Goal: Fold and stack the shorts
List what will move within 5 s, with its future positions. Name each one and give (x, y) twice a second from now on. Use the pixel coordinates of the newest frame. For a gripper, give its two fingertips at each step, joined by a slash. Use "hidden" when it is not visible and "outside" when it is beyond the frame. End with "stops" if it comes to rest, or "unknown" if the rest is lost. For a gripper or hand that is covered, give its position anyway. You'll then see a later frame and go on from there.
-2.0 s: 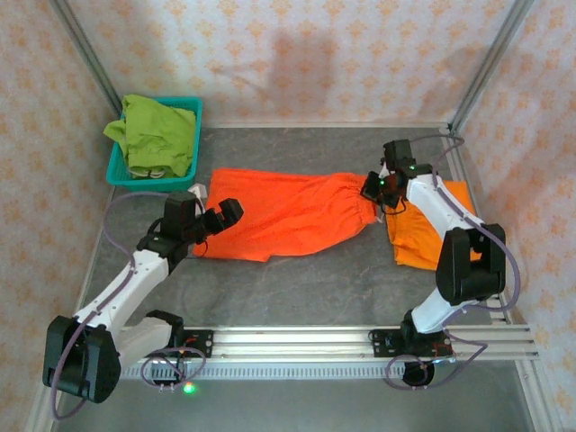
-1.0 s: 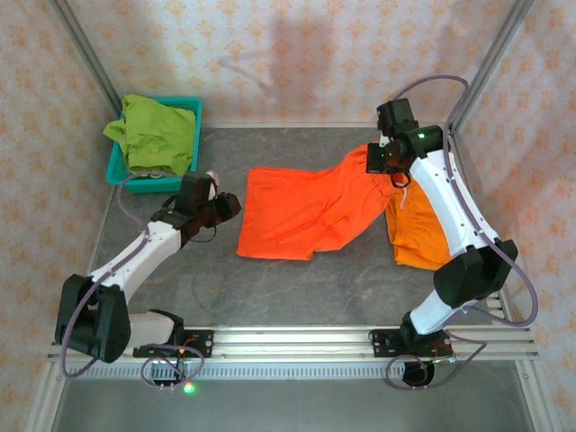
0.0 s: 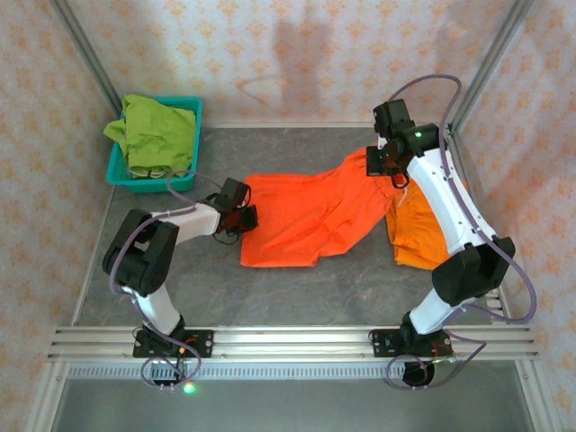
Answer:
red-orange shorts: (319, 211) (326, 221) (322, 224) (319, 227) stops
robot's left gripper: (252, 223)/(252, 223) (263, 239)/(263, 239) (263, 234)/(263, 234) (271, 240)/(271, 240) (280, 237)/(280, 237) (255, 239)/(275, 230) (245, 212)/(269, 202) (289, 200)/(309, 186) (273, 205)/(293, 190) (276, 198)/(297, 185) (295, 238)/(319, 230)
robot's right gripper: (381, 166)/(381, 166) (386, 164)/(386, 164) (373, 159)/(373, 159) (341, 168)/(341, 168) (309, 195)/(309, 195) (276, 209)/(295, 206) (308, 189)/(339, 196) (334, 196)/(354, 218) (333, 224)/(351, 246) (338, 213)/(354, 235) (321, 162)/(341, 183)

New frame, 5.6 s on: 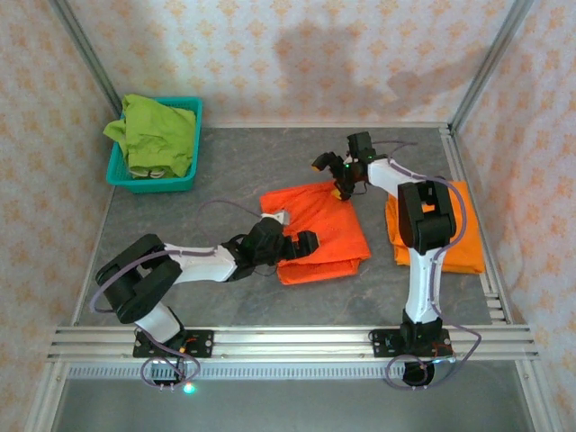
red-orange shorts: (318, 231) (317, 231) (314, 230) (308, 228) (304, 226) (304, 226) (306, 226) (335, 222) (372, 219) (396, 214) (416, 209)
robot's left gripper: (292, 248)/(316, 241) (273, 240)/(299, 235) (284, 226)/(310, 222) (272, 222)/(299, 220) (272, 222)/(300, 222) (273, 221)/(300, 222) (272, 219)/(299, 218) (265, 208)/(292, 206) (262, 211)/(289, 208) stops
robot's right gripper: (315, 170)/(332, 191) (332, 165)/(354, 182) (351, 197)/(379, 207) (342, 213)/(364, 220) (333, 218)/(349, 225) (331, 219)/(342, 224) (337, 223)/(337, 224) (363, 207)/(363, 207) (393, 193)/(393, 193) (408, 181)/(408, 180) (423, 171)/(424, 171)

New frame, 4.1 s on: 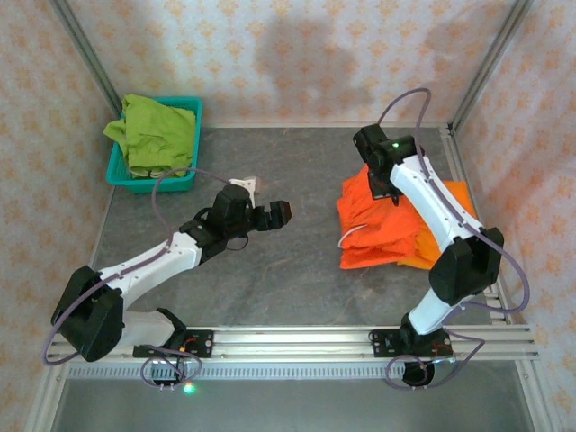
red-orange shorts: (380, 219) (400, 213) (419, 208) (428, 206) (431, 212) (435, 218) (438, 225) (441, 223) stops
robot's left gripper: (261, 211)/(288, 208) (260, 212)/(287, 209) (260, 211)/(286, 208) (260, 211)/(286, 208) (260, 213)/(287, 210) (254, 210)/(281, 206) (209, 191)/(242, 182) (168, 184)/(201, 168) (149, 183)/(180, 163) (121, 153)/(147, 130) (142, 166)/(164, 147)
robot's right gripper: (397, 189)/(397, 189) (411, 178)/(412, 178) (428, 170)/(429, 170) (445, 169)/(446, 169) (450, 175)/(456, 173) (459, 175)/(490, 174) (406, 169)/(436, 187) (404, 196)/(429, 214) (409, 198)/(433, 218) (400, 202)/(424, 220) (395, 199)/(420, 214)

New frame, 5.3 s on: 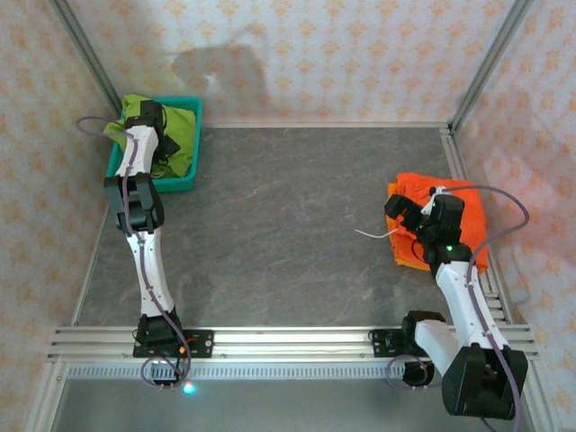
lime green shorts: (155, 137) (155, 136) (148, 119) (160, 99) (228, 159) (245, 160) (256, 155) (277, 183) (277, 183) (277, 182) (267, 168)
robot's left gripper: (148, 171)/(168, 155) (160, 167)/(162, 165) (138, 108)/(139, 107) (135, 43)/(136, 42) (225, 108)/(227, 108) (237, 80)/(239, 80) (290, 159)/(314, 165) (267, 164)/(304, 166) (256, 217)/(288, 212) (273, 232)/(295, 227) (270, 192)/(271, 192)
robot's right gripper: (393, 201)/(418, 216) (391, 201)/(416, 215) (392, 198)/(417, 212) (393, 196)/(418, 209) (391, 201)/(415, 215) (390, 201)/(413, 216) (392, 201)/(414, 217) (386, 204)/(406, 220) (337, 188)/(361, 194) (318, 179)/(337, 183) (324, 153)/(325, 154)

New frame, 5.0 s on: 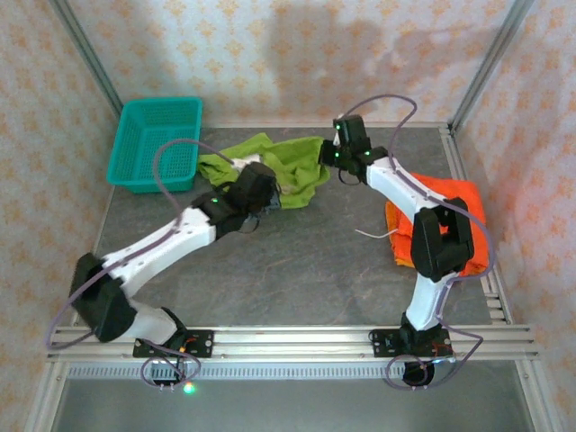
lime green shorts: (267, 168) (273, 161) (292, 187) (304, 191) (304, 191) (304, 191) (305, 188) (305, 187) (305, 187) (300, 186) (288, 182)
robot's left gripper: (269, 191)/(271, 191) (276, 167)/(278, 167) (333, 233)/(368, 249) (214, 222)/(246, 212) (208, 241)/(228, 224) (227, 235)/(238, 225) (232, 209)/(232, 209) (228, 200)/(228, 200) (228, 201)/(228, 201) (228, 201)/(228, 201) (223, 202)/(223, 202)
robot's right gripper: (324, 152)/(325, 152) (316, 96)/(317, 96) (354, 138)/(367, 143) (353, 137)/(371, 148) (362, 187)/(379, 198) (367, 196)/(383, 209) (367, 215)/(379, 227) (345, 232)/(356, 245) (338, 228)/(347, 240) (335, 223)/(340, 230) (338, 218)/(338, 219)

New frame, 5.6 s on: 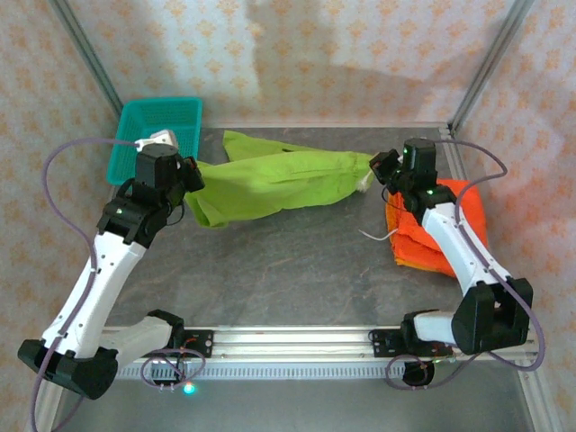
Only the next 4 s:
lime green shorts: (273, 178) (282, 197) (291, 216) (292, 212) stops
robot's left gripper: (189, 164)/(189, 164) (187, 210)/(192, 208) (188, 255)/(205, 245) (185, 285)/(202, 270) (203, 258)/(203, 258) (199, 214)/(199, 213) (184, 166)/(184, 166) (169, 151)/(189, 151) (186, 217)/(216, 209)
robot's right gripper: (374, 160)/(374, 160) (373, 195)/(373, 195) (371, 249)/(371, 249) (379, 252)/(379, 252) (379, 251)/(379, 251) (382, 248)/(382, 248) (381, 206)/(381, 207) (385, 183)/(385, 183) (375, 223)/(387, 233)

